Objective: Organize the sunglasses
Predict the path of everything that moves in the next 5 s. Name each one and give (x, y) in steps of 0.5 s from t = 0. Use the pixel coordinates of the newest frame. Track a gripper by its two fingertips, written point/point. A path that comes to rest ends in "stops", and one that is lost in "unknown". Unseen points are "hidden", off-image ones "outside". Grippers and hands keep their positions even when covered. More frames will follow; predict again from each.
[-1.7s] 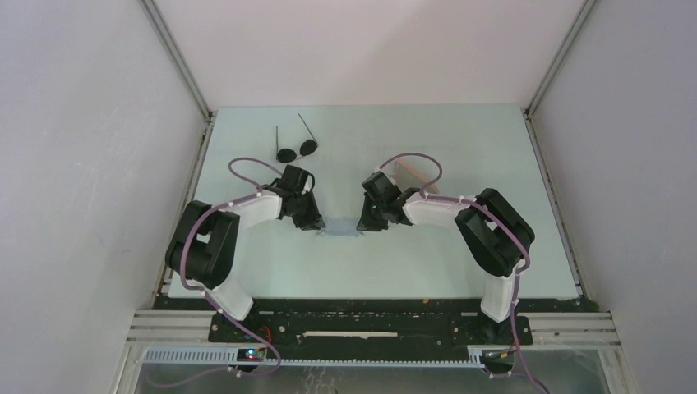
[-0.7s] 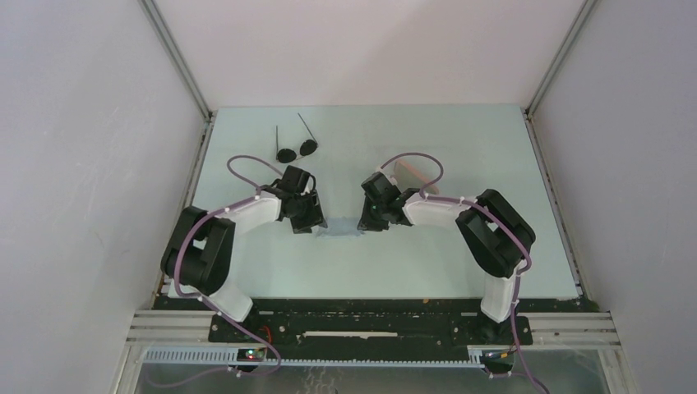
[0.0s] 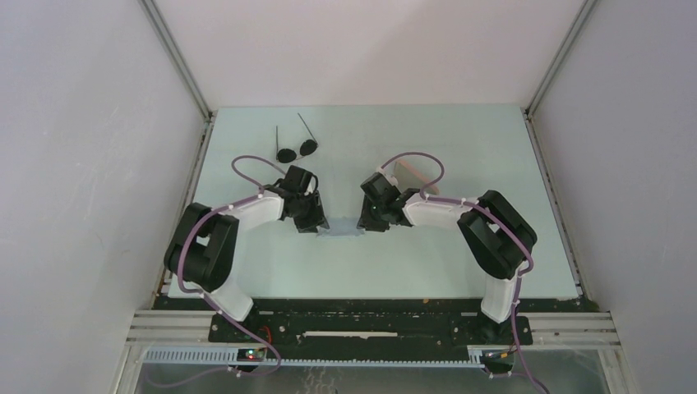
light blue cleaning cloth: (340, 226) (343, 227) (348, 227) (367, 206) (388, 190) (400, 188) (401, 190) (403, 193) stops
robot's left gripper: (318, 230)/(328, 227) (326, 230)/(330, 228) (336, 229)/(336, 229) (355, 203)/(355, 203) (385, 177)/(385, 177) (394, 178)/(394, 178) (393, 184)/(393, 184) stops
robot's right gripper: (358, 226)/(366, 228) (355, 230)/(359, 231) (358, 230)/(358, 230) (374, 212)/(374, 212) (395, 201)/(395, 201) (409, 198)/(409, 198) (412, 204)/(412, 204) (415, 209)/(415, 209) (418, 209)/(418, 209) (419, 207)/(422, 209) (421, 200)/(427, 203)

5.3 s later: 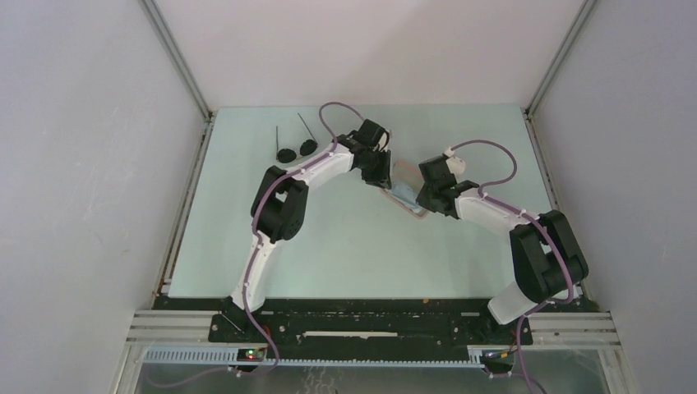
robot's left gripper: (386, 187)/(390, 187) (387, 188)/(389, 188) (394, 188)/(396, 188) (386, 189)/(388, 189) (389, 184)/(391, 184) (399, 182)/(400, 182) (395, 185)/(397, 185) (399, 162)/(404, 162) (295, 149)/(303, 145) (273, 154)/(283, 147) (269, 146)/(277, 139)
robot's right gripper: (422, 201)/(423, 202) (418, 210)/(418, 210) (419, 205)/(419, 205) (416, 210)/(416, 210) (419, 198)/(419, 198) (428, 198)/(428, 198) (435, 197)/(435, 197) (450, 201)/(453, 203) (458, 210)/(464, 213) (452, 211)/(458, 214) (447, 212)/(453, 215)

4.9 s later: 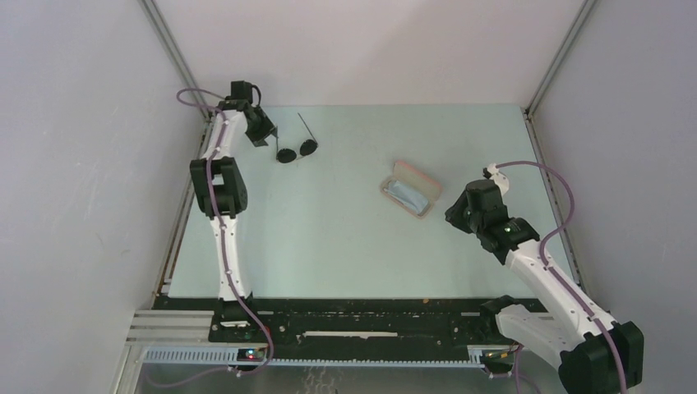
dark sunglasses: (296, 146) (296, 146) (310, 171) (333, 211) (334, 214) (335, 215) (337, 215) stops
robot's left gripper: (268, 144)/(277, 137) (278, 154)/(280, 152) (299, 182)/(299, 182) (317, 224)/(321, 223) (305, 207)/(309, 206) (310, 215)/(312, 214) (337, 215)/(340, 214) (329, 177)/(331, 177) (329, 164)/(331, 164) (319, 187)/(322, 187) (329, 219)/(331, 219)
robot's right gripper: (448, 212)/(454, 215) (444, 212)/(450, 215) (440, 214)/(445, 217) (425, 216)/(431, 218) (377, 229)/(379, 230) (358, 222)/(358, 222) (358, 222)/(358, 222) (362, 221)/(362, 221) (360, 224)/(360, 224) (356, 226)/(356, 226) (353, 222)/(353, 222)

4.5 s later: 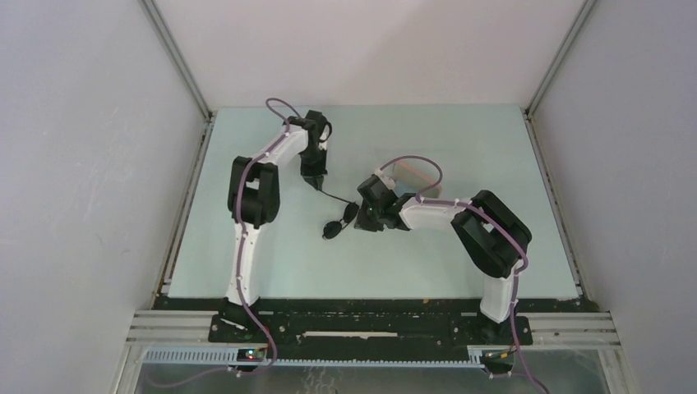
dark sunglasses: (339, 217) (339, 220) (341, 227) (341, 227) (341, 227) (342, 227) (346, 225) (355, 225) stops
robot's left gripper: (319, 189)/(321, 189) (330, 221)/(332, 221) (335, 224)/(338, 224) (315, 208)/(339, 207) (326, 222)/(351, 220) (334, 227)/(350, 226) (344, 225)/(353, 224) (353, 225)/(372, 221) (300, 190)/(317, 179) (280, 205)/(296, 192) (281, 207)/(296, 195)
robot's right gripper: (356, 226)/(356, 226) (353, 222)/(353, 222) (353, 222)/(353, 222) (362, 213)/(362, 213) (400, 196)/(405, 197) (404, 200)/(409, 202) (405, 201)/(410, 202) (403, 200)/(411, 203) (369, 213)/(389, 216) (343, 230)/(370, 226) (350, 228)/(369, 225)

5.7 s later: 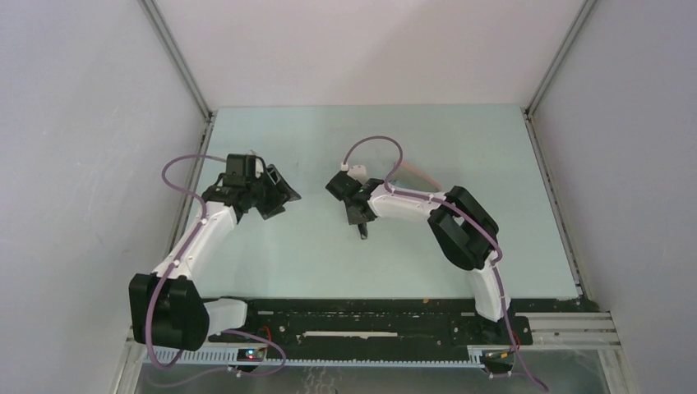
dark sunglasses: (359, 219) (369, 210) hidden hidden hidden hidden hidden hidden (406, 192) stops
robot's left gripper: (284, 208)/(298, 196) (286, 209)/(300, 197) (285, 210)/(299, 199) (284, 210)/(298, 199) (284, 210)/(298, 199) (285, 210)/(299, 199) (286, 210)/(299, 198) (286, 209)/(299, 198) (297, 209)/(311, 200) (347, 206)/(361, 201) (371, 204)/(380, 199)
robot's right gripper: (359, 218)/(366, 217) (370, 209)/(374, 206) (383, 193)/(387, 189) (403, 182)/(406, 178) (404, 186)/(407, 182) (407, 192)/(410, 188) (404, 195)/(411, 185) (401, 195)/(410, 182) (410, 173)/(429, 164) (433, 161)/(447, 164) (418, 167)/(428, 172)

